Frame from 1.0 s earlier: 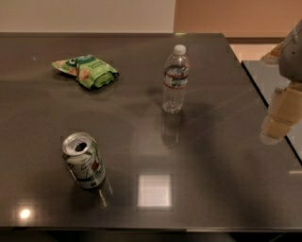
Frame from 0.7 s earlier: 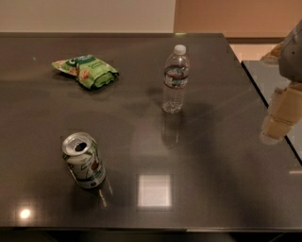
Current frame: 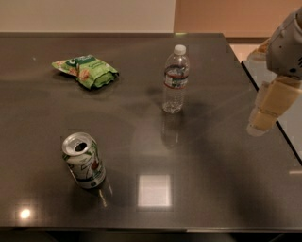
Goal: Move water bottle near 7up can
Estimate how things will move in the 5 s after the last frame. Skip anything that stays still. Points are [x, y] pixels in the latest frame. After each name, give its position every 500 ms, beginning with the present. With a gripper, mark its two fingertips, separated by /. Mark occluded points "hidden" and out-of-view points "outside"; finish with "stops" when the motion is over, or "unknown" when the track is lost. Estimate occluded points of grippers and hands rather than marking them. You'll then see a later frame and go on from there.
clear plastic water bottle: [176, 81] [176, 81] [176, 81] [176, 81] [176, 81] [176, 81] [176, 81] [173, 84] [169, 91] [162, 103] [154, 115]
robot gripper: [254, 132]/[249, 58] [236, 121]/[232, 53] [217, 109]/[216, 49] [202, 99]/[202, 47] [193, 92]/[193, 50] [184, 86]/[183, 53] [177, 79]/[178, 61] [175, 82]/[174, 66] [172, 88]/[169, 71] [166, 102]/[161, 82] [160, 115]/[154, 92]

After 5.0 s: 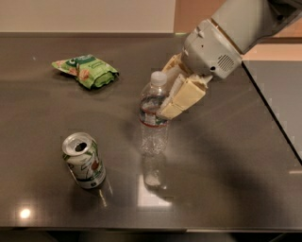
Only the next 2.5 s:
clear plastic water bottle: [154, 115] [144, 123] [134, 131] [126, 137] [121, 139] [121, 136]
robot gripper: [160, 115]/[154, 92] [150, 123]/[143, 99] [140, 131]/[131, 106] [132, 138]/[122, 112] [126, 141]/[117, 115] [126, 139]/[118, 109]

